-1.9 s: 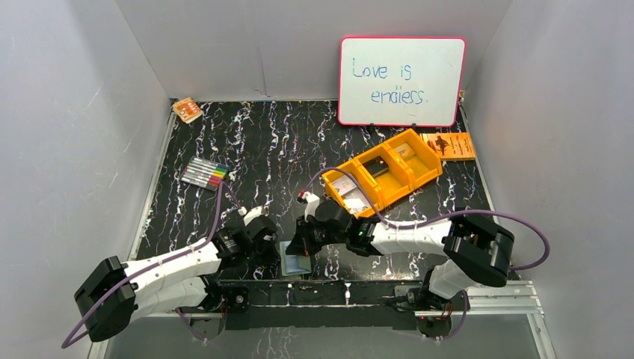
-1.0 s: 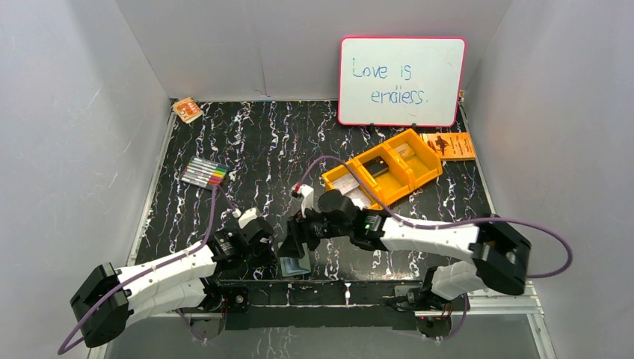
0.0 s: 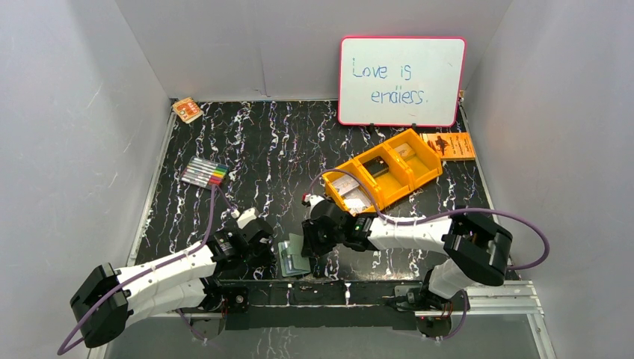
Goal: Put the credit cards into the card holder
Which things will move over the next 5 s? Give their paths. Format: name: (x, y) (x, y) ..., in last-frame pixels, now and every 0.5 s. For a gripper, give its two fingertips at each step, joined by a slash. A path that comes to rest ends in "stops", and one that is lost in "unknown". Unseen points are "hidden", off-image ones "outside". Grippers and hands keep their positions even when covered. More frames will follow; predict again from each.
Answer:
green card holder: (293, 256) (293, 257) (293, 257) (293, 257) (292, 257) (294, 254) (296, 253) (296, 252) (296, 252) (296, 252) (304, 197)
robot's left gripper: (273, 258)/(274, 257) (271, 258)/(272, 258) (262, 252)/(270, 248) (265, 251)/(283, 246) (269, 255)/(280, 252) stops
robot's right gripper: (302, 253)/(305, 252) (294, 259)/(299, 257) (291, 257)/(297, 255) (289, 258)/(297, 255) (289, 258)/(296, 255) (289, 256)/(297, 253) (305, 259)/(319, 257) (302, 259)/(315, 260) (303, 259)/(310, 261) (297, 259)/(303, 260) (302, 256)/(304, 256)

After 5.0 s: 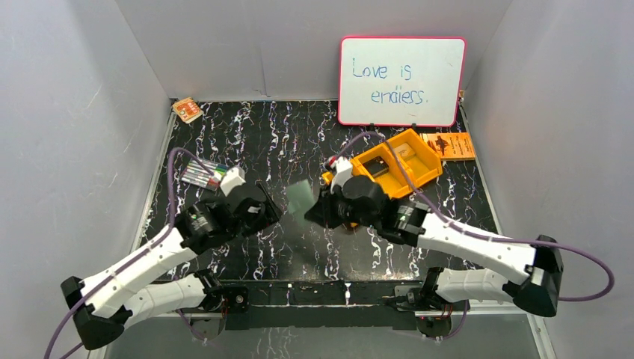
green card holder: (302, 201) (328, 137) (337, 127) (340, 121) (336, 122) (335, 121) (333, 122) (332, 121) (333, 120) (329, 124) (278, 136)
robot's left gripper: (262, 221)/(280, 212) (246, 150)/(269, 134) (272, 133)/(292, 123) (306, 137)/(329, 130) (311, 134)/(328, 124) (321, 132)/(329, 124) (322, 131)/(328, 124) (320, 129)/(328, 119) (321, 122)/(324, 119) (310, 127)/(313, 125) (261, 147)/(265, 146)
robot's right gripper: (308, 214)/(310, 213) (347, 136)/(349, 134) (352, 125)/(353, 124) (348, 128)/(349, 127) (348, 127)/(349, 126) (346, 127)/(347, 126) (343, 127)/(344, 126) (343, 126)/(344, 125) (343, 126)/(345, 125) (327, 147)/(340, 129) (326, 103)/(358, 79)

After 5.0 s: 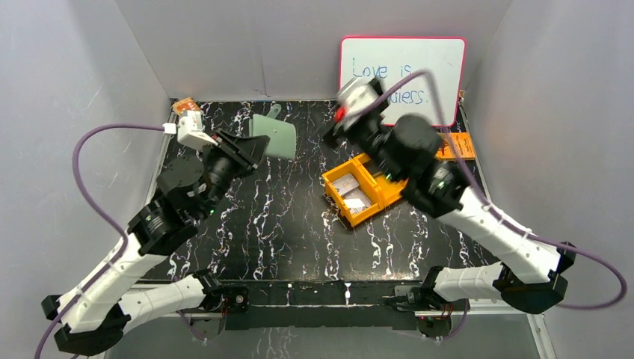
green card holder: (273, 137) (276, 194) (282, 209) (287, 215) (287, 215) (287, 215) (287, 214) (287, 214) (287, 214) (287, 212) (297, 200)
robot's left gripper: (263, 137)/(267, 136) (266, 193)/(269, 194) (276, 208)/(279, 210) (277, 209)/(279, 211) (277, 208)/(279, 210) (277, 208)/(279, 210) (277, 207)/(279, 209) (277, 208)/(280, 209) (277, 207)/(279, 209) (280, 203)/(283, 205) (285, 197)/(289, 197)
robot's right gripper: (316, 115)/(347, 86) (316, 167)/(330, 149) (319, 192)/(322, 180) (316, 192)/(317, 184) (313, 192)/(315, 181) (313, 193)/(314, 184) (312, 194)/(313, 185) (310, 195)/(311, 187) (310, 189)/(310, 189) (316, 184)/(316, 184) (317, 177)/(317, 177)

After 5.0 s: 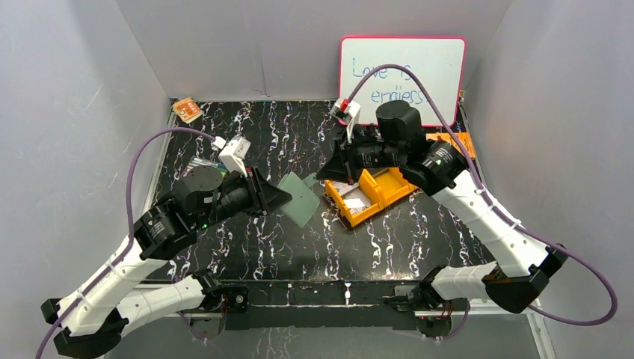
green card holder: (297, 199) (295, 212) (293, 213) stops
robot's left gripper: (286, 194)/(290, 194) (285, 206)/(288, 206) (283, 207)/(287, 207) (282, 208)/(286, 207) stops
robot's right gripper: (316, 174)/(316, 174) (312, 192)/(312, 192) (303, 197)/(303, 197) (300, 201)/(300, 201) (298, 205)/(298, 205) (298, 207)/(298, 207) (297, 207)/(297, 207) (296, 208)/(296, 208) stops

